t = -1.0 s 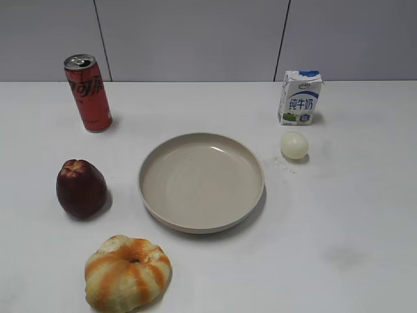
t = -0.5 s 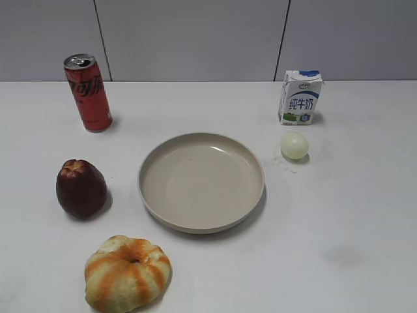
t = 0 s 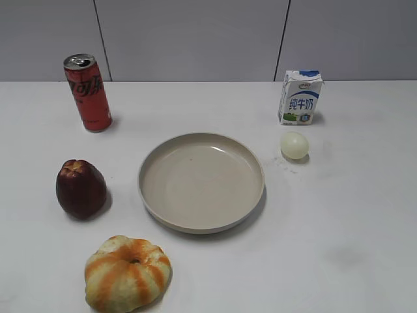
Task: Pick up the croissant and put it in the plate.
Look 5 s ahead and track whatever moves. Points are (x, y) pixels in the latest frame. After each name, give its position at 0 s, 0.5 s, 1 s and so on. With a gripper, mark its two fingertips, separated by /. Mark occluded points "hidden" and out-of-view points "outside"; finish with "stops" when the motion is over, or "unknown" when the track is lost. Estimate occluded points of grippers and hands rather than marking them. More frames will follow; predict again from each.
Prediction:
orange-striped round croissant: (128, 274) (128, 274) (128, 274) (128, 274) (128, 274) (127, 274) (108, 208) (197, 146) (204, 174) (206, 178) (206, 178)
robot's right gripper: outside (369, 133)/(395, 121) (209, 197)/(223, 166) (107, 284)/(121, 241) (115, 296)/(129, 256) (123, 292)/(128, 278) (103, 219)/(106, 212) (188, 148)/(191, 144) (184, 182)/(206, 166) (202, 139)/(228, 123) (325, 80)/(357, 76)

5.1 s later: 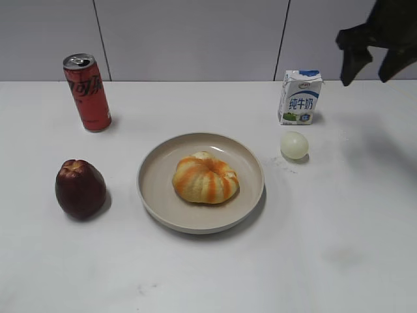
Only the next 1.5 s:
robot's right gripper: (340, 78)/(373, 75) outside outside/(180, 4) outside

